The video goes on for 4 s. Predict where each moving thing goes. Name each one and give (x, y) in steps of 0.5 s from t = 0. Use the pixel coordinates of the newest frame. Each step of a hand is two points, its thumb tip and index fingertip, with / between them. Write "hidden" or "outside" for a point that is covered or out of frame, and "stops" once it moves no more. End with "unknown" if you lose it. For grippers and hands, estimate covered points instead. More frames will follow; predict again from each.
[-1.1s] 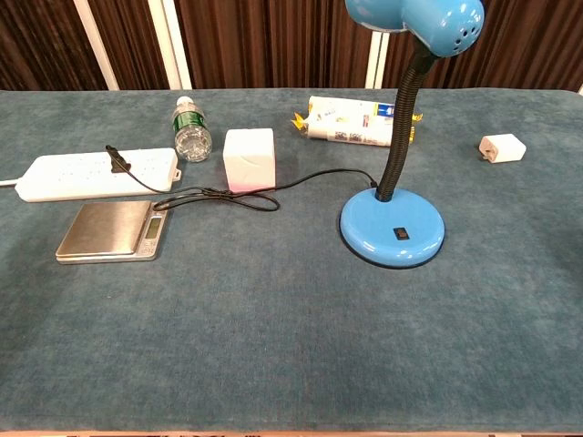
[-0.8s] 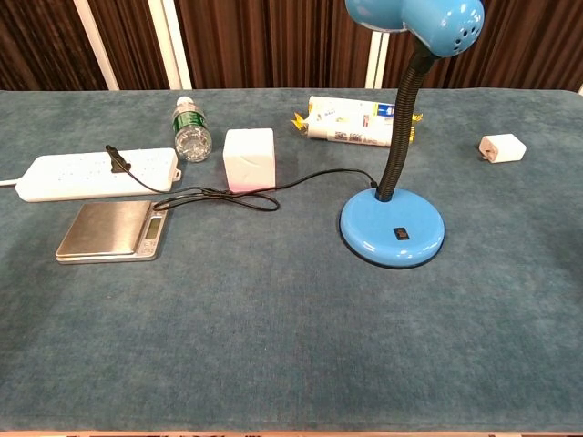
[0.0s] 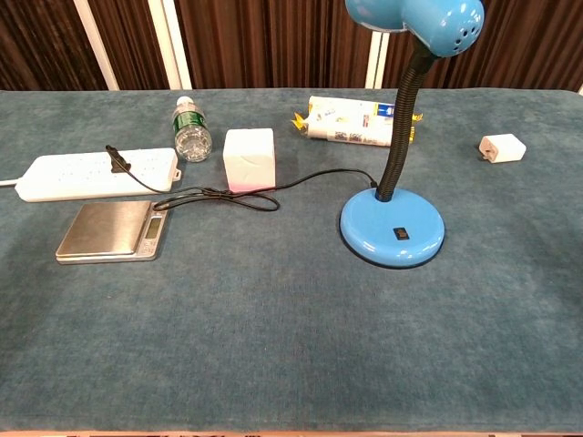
five-fingered robot hand: outside outside (510, 248)/(463, 177) (473, 266)/(429, 200) (456, 274)/(412, 212) (447, 284)/(403, 223) (448, 293)/(400, 233) (450, 295)/(402, 234) (528, 211)/(488, 170)

